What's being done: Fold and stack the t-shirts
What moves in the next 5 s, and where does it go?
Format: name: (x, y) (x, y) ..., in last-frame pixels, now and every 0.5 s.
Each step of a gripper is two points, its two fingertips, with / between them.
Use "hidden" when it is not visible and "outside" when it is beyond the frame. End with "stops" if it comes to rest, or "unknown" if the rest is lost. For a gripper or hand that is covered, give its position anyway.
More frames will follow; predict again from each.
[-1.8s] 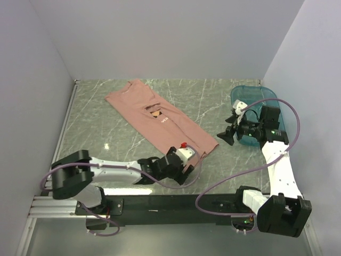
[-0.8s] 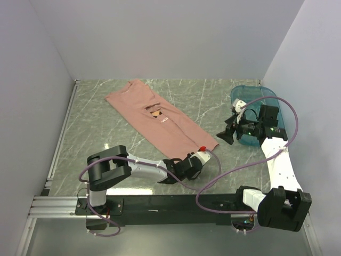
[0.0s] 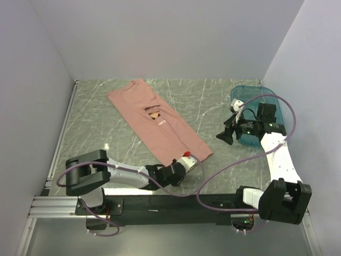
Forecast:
pink t-shirt: (158, 124) (156, 130) (155, 131) (155, 131) (153, 130) (151, 123) (148, 119) (148, 118) stops
robot's left gripper: (181, 173)/(181, 173) (171, 181)/(171, 181) (169, 183)/(169, 183) (168, 184)/(168, 184) (168, 178)/(168, 178) (155, 146)/(155, 146) (146, 125)/(146, 125) (141, 122)/(141, 122) (138, 121)/(138, 121) (136, 117)/(136, 117) (133, 118)/(133, 118)
robot's right gripper: (216, 136)/(223, 124) (205, 162)/(202, 145) (201, 173)/(195, 162) (196, 168)/(196, 167) (192, 162)/(192, 162) (178, 136)/(178, 136) (166, 118)/(166, 118) (164, 113)/(164, 113) (164, 111)/(164, 111) (162, 108)/(162, 108) (160, 105)/(160, 105)

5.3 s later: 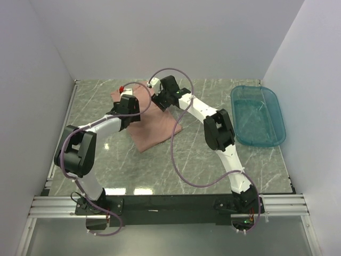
pink t-shirt: (146, 116) (146, 116) (146, 116) (146, 116) (146, 116) (146, 117) (147, 119) (151, 125) (156, 131) (158, 133) (158, 133)
robot's left gripper: (123, 117)/(136, 116) (119, 119)/(132, 115) (129, 151)/(139, 145) (132, 156)/(141, 149) (136, 152)/(142, 146) (137, 151)/(141, 147) (139, 151)/(139, 151) (139, 159)/(139, 159) (138, 169)/(141, 165) (132, 138)/(140, 135) (122, 119)/(139, 124)
robot's right gripper: (159, 107)/(166, 99) (171, 109)/(176, 101) (180, 123)/(186, 119) (179, 123)/(185, 122) (174, 125)/(180, 124) (176, 127)/(181, 127) (179, 130)/(179, 130) (186, 143)/(186, 143) (190, 153)/(193, 152) (194, 142)/(197, 137) (195, 141)/(196, 127)

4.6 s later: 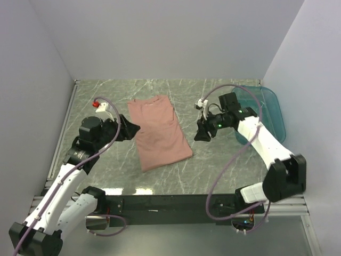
robot's left gripper: (128, 127)/(140, 127) (124, 121)/(141, 129) (146, 142)/(156, 158) (149, 145)/(157, 163) (150, 147)/(158, 165) (157, 157)/(161, 176) (159, 161)/(162, 180) (160, 164)/(162, 183) (154, 158)/(157, 176) (148, 154)/(152, 170) (148, 157)/(151, 171)
robot's right gripper: (194, 139)/(197, 132) (194, 146)/(194, 131) (193, 153)/(193, 138) (193, 152)/(193, 138) (194, 153)/(193, 138) (194, 153)/(194, 138) (194, 153)/(194, 138) (194, 153)/(193, 138) (192, 156)/(190, 141) (187, 163)/(183, 150) (188, 161)/(183, 148)

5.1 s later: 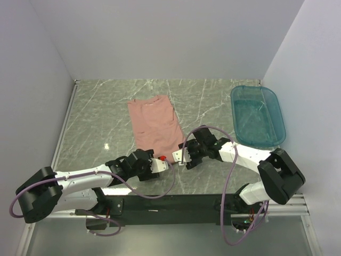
robot's left gripper: (148, 157)/(151, 171) (149, 160)/(151, 168) (149, 164)/(150, 167) (150, 165)/(150, 165) (150, 165)/(150, 165) (150, 165)/(150, 165) (150, 165)/(150, 165) (151, 165)/(151, 165) (151, 166)/(151, 166) (151, 166)/(151, 166) (153, 168)/(153, 168)
robot's right gripper: (187, 161)/(183, 148) (187, 159)/(183, 149) (186, 160)/(183, 153) (184, 156)/(184, 156) (184, 156)/(184, 156) (184, 156)/(184, 156) (185, 156)/(185, 156) (185, 156)/(185, 156) stops

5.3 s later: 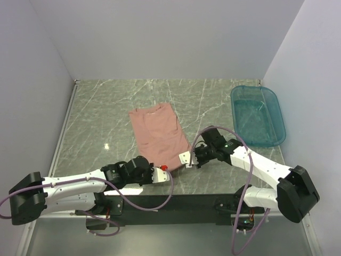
pink t-shirt: (160, 140) (161, 142) (161, 142) (161, 142) (161, 140) (160, 139) (159, 136) (159, 132) (159, 129) (157, 125) (156, 123)
robot's left gripper: (156, 175)/(156, 175) (157, 179)/(157, 179) (157, 178)/(157, 178) (157, 178)/(157, 178) (156, 173)/(156, 173) (154, 164)/(154, 164) (151, 154)/(151, 154) (146, 135)/(146, 135) (141, 123)/(141, 123) (137, 114)/(137, 114) (136, 111)/(136, 111)
robot's right gripper: (190, 158)/(190, 158) (192, 161)/(192, 161) (192, 161)/(192, 161) (192, 161)/(192, 161) (191, 159)/(191, 159) (188, 150)/(188, 150) (184, 140)/(184, 140) (175, 122)/(175, 122) (168, 111)/(168, 111) (163, 103)/(163, 103) (163, 101)/(163, 101)

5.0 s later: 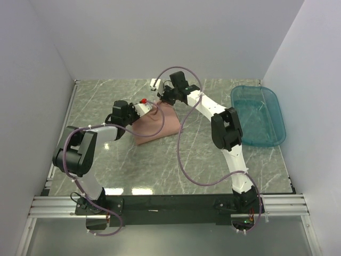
pink t-shirt: (156, 123) (153, 119) (153, 119) (153, 119) (153, 119) (153, 119) (153, 119) (153, 119) (153, 119) (151, 119) (134, 118)
robot's left gripper: (136, 111)/(136, 111) (125, 94)/(137, 103) (104, 96)/(121, 95) (120, 123)/(133, 119) (121, 126)/(133, 122) (121, 127)/(134, 122) (121, 128)/(134, 123) (123, 131)/(134, 126) (129, 127)/(136, 124) (133, 125)/(133, 125) (110, 123)/(110, 123)
robot's right gripper: (163, 101)/(163, 101) (160, 92)/(167, 83) (170, 101)/(176, 95) (191, 128)/(195, 120) (197, 131)/(201, 123) stops

